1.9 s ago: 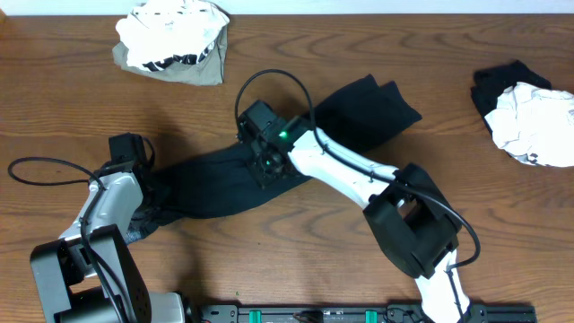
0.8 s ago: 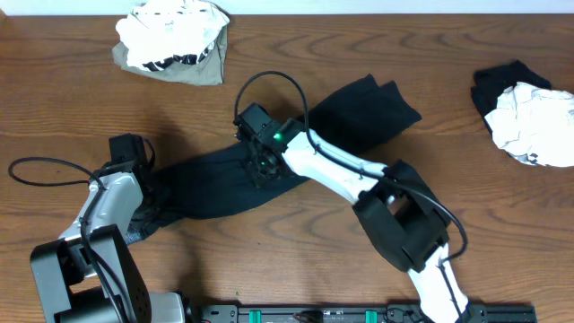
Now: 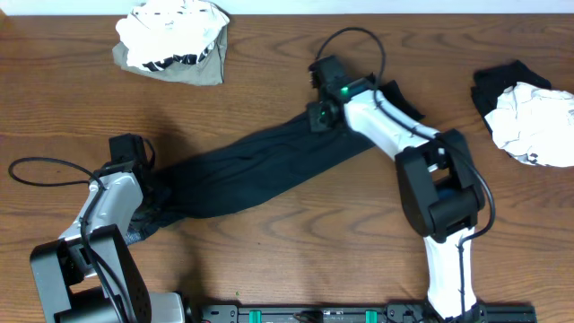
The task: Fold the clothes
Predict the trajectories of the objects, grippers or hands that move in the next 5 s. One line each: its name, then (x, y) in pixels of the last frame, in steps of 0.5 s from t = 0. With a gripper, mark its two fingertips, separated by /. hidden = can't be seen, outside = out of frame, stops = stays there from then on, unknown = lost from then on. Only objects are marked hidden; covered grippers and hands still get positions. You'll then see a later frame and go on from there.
black leggings with red waistband: (272, 165) (280, 165) (287, 164) (288, 166) (285, 167) stops
robot's left gripper: (143, 216)/(152, 206) (143, 216)/(152, 206) (142, 206)/(151, 196) (139, 202)/(150, 191) (118, 219)/(136, 194) (113, 215)/(138, 179) (120, 216)/(146, 179) (137, 226)/(163, 190) (156, 214)/(187, 185) (163, 213)/(196, 186) (163, 215)/(196, 188)
robot's right gripper: (323, 120)/(326, 120) (354, 108)/(355, 108) (385, 111)/(385, 111) (397, 117)/(397, 117) (411, 113)/(415, 114) (400, 114)/(441, 125) (400, 132)/(443, 141) (403, 126)/(443, 133) (411, 119)/(452, 121) (419, 116)/(454, 114) (406, 123)/(436, 122)

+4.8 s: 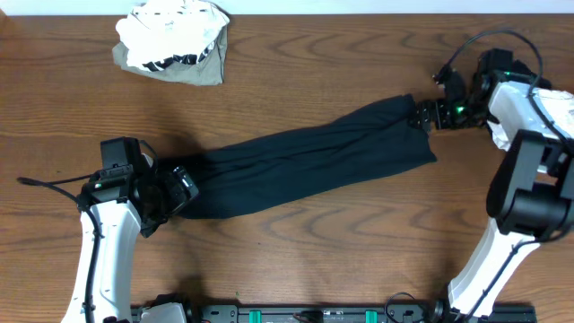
black leggings with red waistband: (283, 168) (283, 168) (283, 168) (280, 168) (285, 167) (288, 166) (283, 170) (276, 172) (272, 173) stops
robot's right gripper: (410, 122)/(441, 120) (400, 133)/(427, 134) (390, 141)/(413, 142) (382, 144)/(392, 144) (394, 145)/(394, 145) (432, 144)/(432, 144) (423, 123)/(423, 123) (352, 142)/(352, 142) (321, 161)/(344, 151) (332, 127)/(369, 119) (356, 139)/(391, 141)

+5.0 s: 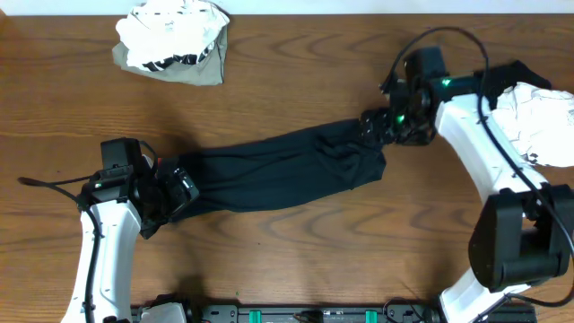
robot's right gripper: (356, 139)/(391, 141) (351, 151)/(373, 154) (324, 146)/(324, 146) (296, 143)/(301, 142) (313, 165)/(331, 164) (321, 155)/(345, 157) (328, 155)/(344, 163) (324, 154)/(340, 164) (323, 151)/(339, 162) (331, 160)/(331, 160) (335, 161)/(335, 161)

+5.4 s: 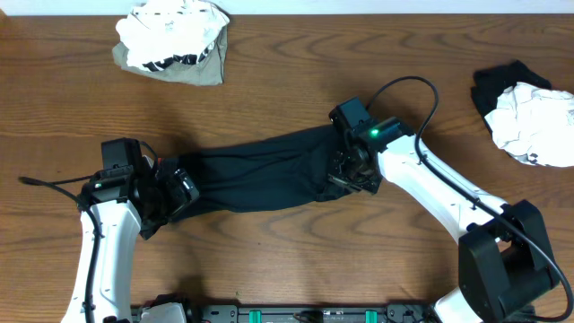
black leggings with red waistband: (272, 173) (271, 174) (270, 174) (271, 173) (273, 171) (278, 169) (279, 169) (279, 169) (281, 169) (286, 169) (292, 169)
robot's right gripper: (342, 183)/(343, 184) (326, 178)/(347, 184) (320, 173)/(320, 173) (307, 170)/(307, 170) (301, 159)/(301, 159) (333, 125)/(345, 129) (363, 132)/(400, 132) (356, 152)/(388, 149) (365, 157)/(366, 157) (399, 158)/(399, 158) (384, 157)/(387, 157)

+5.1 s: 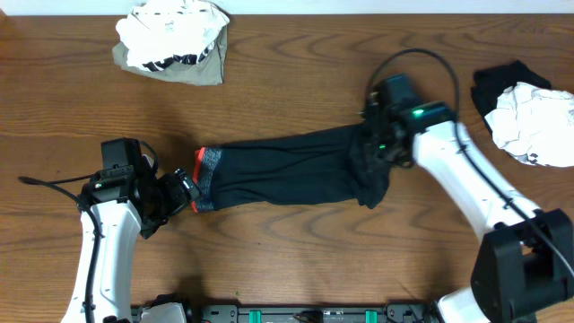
black leggings with red waistband: (293, 170) (285, 171) (285, 171) (285, 171) (285, 172) (284, 176) (282, 180) (282, 180) (282, 180) (287, 180) (296, 179)
robot's left gripper: (163, 216)/(197, 190) (163, 216)/(197, 190) (163, 216)/(197, 190) (163, 217)/(197, 191) (163, 217)/(197, 191) (163, 217)/(197, 191) (163, 216)/(197, 190) (163, 196)/(196, 173) (182, 193)/(212, 173) (188, 190)/(218, 172) (214, 184)/(225, 175)
robot's right gripper: (370, 159)/(373, 159) (319, 172)/(327, 170) (301, 169)/(322, 163) (327, 128)/(342, 127) (324, 156)/(324, 156) (311, 175)/(311, 175) (309, 179)/(309, 179) (333, 155)/(375, 158) (336, 163)/(378, 162) (339, 164)/(381, 163) (352, 170)/(397, 166)

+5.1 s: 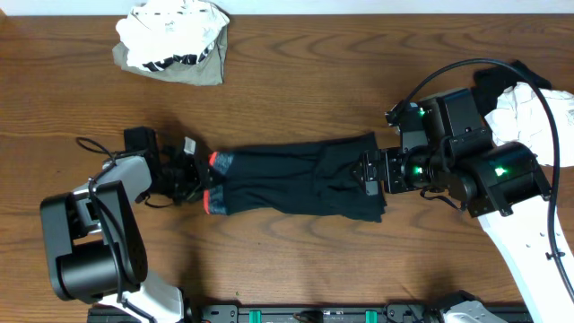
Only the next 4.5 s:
black leggings with red waistband: (298, 179) (284, 179) (270, 180) (270, 179) (284, 178) stops
robot's left gripper: (219, 187)/(225, 181) (218, 189)/(218, 189) (181, 194)/(181, 193) (203, 172)/(204, 172) (236, 166)/(240, 164) (198, 168)/(206, 163) (175, 179)/(202, 163) (177, 167)/(204, 157) (194, 182)/(219, 174) (224, 193)/(234, 190)
robot's right gripper: (352, 170)/(397, 166) (356, 170)/(401, 165) (356, 164)/(402, 160) (345, 148)/(389, 147) (338, 159)/(379, 159) stops

